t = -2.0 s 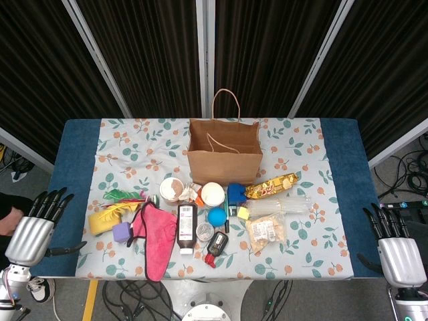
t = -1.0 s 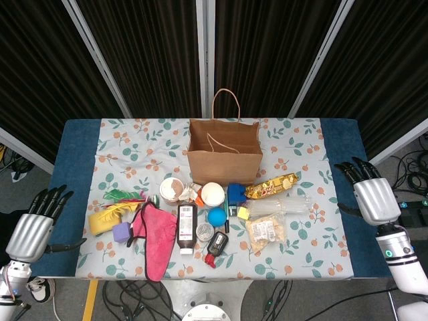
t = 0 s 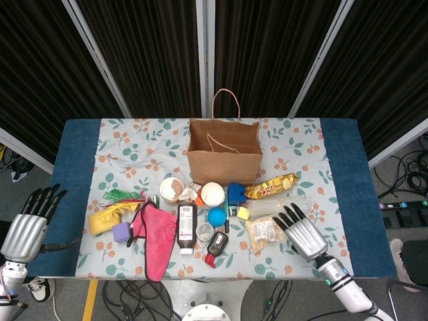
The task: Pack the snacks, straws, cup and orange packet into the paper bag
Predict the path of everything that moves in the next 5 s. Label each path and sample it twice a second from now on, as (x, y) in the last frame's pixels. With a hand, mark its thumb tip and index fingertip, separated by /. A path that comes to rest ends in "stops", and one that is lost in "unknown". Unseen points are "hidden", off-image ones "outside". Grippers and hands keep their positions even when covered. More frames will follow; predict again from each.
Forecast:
clear bag of pale snacks: (265, 231) (265, 231) (268, 234) (277, 200) (272, 152) (253, 128) hidden hidden (242, 151) stops
left robot hand: (81, 239)/(66, 191) (78, 234)/(62, 188) (77, 234)/(61, 187) (79, 235)/(63, 187) (78, 231)/(61, 184) (76, 226)/(59, 179) (78, 226)/(60, 179) (79, 227)/(62, 179) (83, 227)/(66, 179) stops
right robot hand: (292, 247)/(273, 218) (281, 245)/(262, 218) (278, 244)/(264, 221) (292, 217)/(280, 190) (283, 172)/(275, 142) (249, 143)/(242, 120) (244, 141)/(232, 110) (255, 140)/(239, 106) (290, 149)/(280, 118) (298, 191)/(297, 167) (281, 191)/(276, 167)
human hand: outside (4, 140)/(18, 148) (4, 121)/(10, 135) (4, 118)/(9, 132) (3, 117)/(9, 132) (3, 117)/(9, 132) (12, 126)/(18, 138) (24, 134)/(29, 144) (31, 136)/(34, 146) stops

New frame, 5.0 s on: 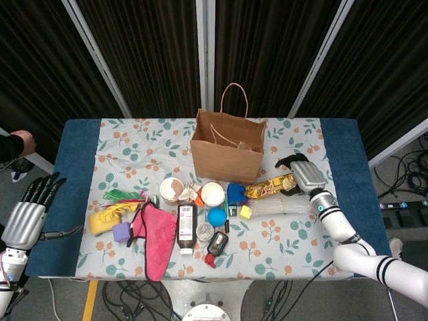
gold foil snack packet: (271, 186) (271, 186) (271, 184) (270, 181) (292, 159) (295, 121) (273, 111) (260, 110) hidden (246, 152) (246, 152)
left robot hand: (82, 227)/(66, 179) (79, 225)/(63, 178) (78, 224)/(62, 177) (79, 224)/(63, 177) (87, 228)/(73, 181) (86, 226)/(71, 178) (81, 224)/(64, 175) (77, 221)/(59, 173) (76, 221)/(58, 172) (82, 223)/(66, 174) (85, 223)/(70, 175)
right robot hand: (281, 191)/(276, 167) (276, 195)/(270, 171) (274, 195)/(269, 173) (274, 189)/(270, 172) (292, 171)/(288, 146) (299, 137)/(292, 107) (277, 125)/(259, 100) (265, 122)/(242, 98) (256, 127)/(234, 104) (280, 158)/(270, 125) (295, 211)/(291, 174)

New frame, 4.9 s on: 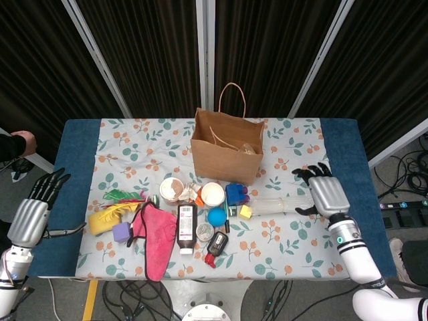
bundle of clear straws: (281, 206) (281, 206) (281, 206) (283, 198) (319, 137) (285, 97) (264, 119) (249, 129) (249, 134) stops
left robot hand: (86, 223)/(70, 175) (84, 224)/(69, 175) (85, 225)/(69, 176) (87, 226)/(71, 178) (89, 226)/(74, 176) (86, 219)/(68, 170) (81, 219)/(63, 169) (79, 219)/(60, 170) (83, 222)/(64, 173) (86, 225)/(70, 177) (81, 225)/(63, 177)
right robot hand: (296, 209)/(292, 172) (288, 221)/(279, 189) (282, 216)/(275, 195) (284, 206)/(279, 188) (311, 151)/(303, 123) (266, 121)/(252, 96) (269, 130)/(245, 105) (264, 128)/(229, 100) (237, 139)/(220, 114) (261, 195)/(244, 163) (240, 225)/(224, 192)

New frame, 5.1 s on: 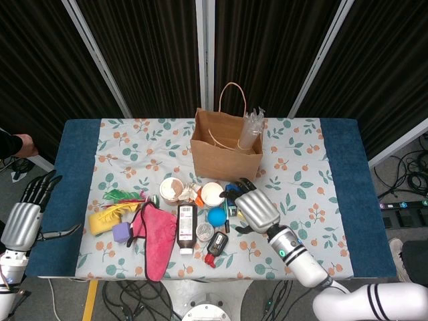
white paper cup: (213, 195) (213, 195) (213, 195) (210, 193) (191, 192) (194, 158) (232, 110) (233, 113) (214, 136) (208, 142) (208, 142)
left robot hand: (80, 225)/(62, 177) (82, 228)/(64, 180) (79, 226)/(62, 178) (79, 225)/(61, 176) (81, 226)/(64, 176) (83, 226)/(67, 176) (86, 224)/(70, 174) (84, 223)/(68, 174) (83, 224)/(67, 174) (89, 226)/(74, 177) (88, 227)/(72, 178)
right robot hand: (236, 229)/(220, 195) (213, 215)/(200, 180) (214, 211)/(201, 177) (212, 207)/(199, 175) (195, 208)/(176, 175) (200, 180)/(179, 141) (232, 132)/(224, 86) (231, 130)/(227, 87) (231, 134)/(227, 83) (236, 148)/(231, 92) (234, 211)/(211, 175)

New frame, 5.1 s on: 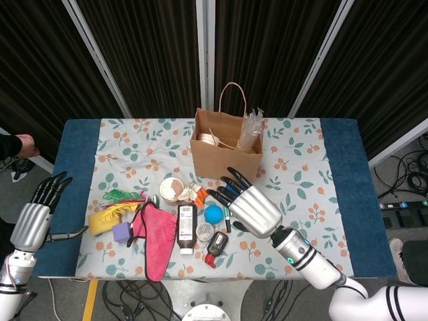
orange and white packet: (195, 194) (195, 194) (195, 194) (195, 194) (194, 194) (188, 193) (179, 171) (195, 126) (226, 116) (225, 141) hidden
left robot hand: (88, 227)/(72, 178) (77, 226)/(59, 176) (72, 224)/(52, 175) (71, 223)/(50, 175) (70, 223)/(50, 175) (72, 224)/(52, 175) (75, 225)/(56, 175) (78, 225)/(60, 174) (81, 223)/(63, 173) (79, 223)/(60, 174) (90, 229)/(76, 179)
right robot hand: (234, 223)/(207, 191) (207, 215)/(188, 180) (196, 210)/(182, 176) (195, 209)/(183, 177) (194, 206)/(184, 180) (188, 203)/(177, 180) (179, 183)/(166, 159) (196, 139)/(187, 111) (227, 121)/(225, 86) (225, 130)/(227, 90) (257, 143)/(263, 94)

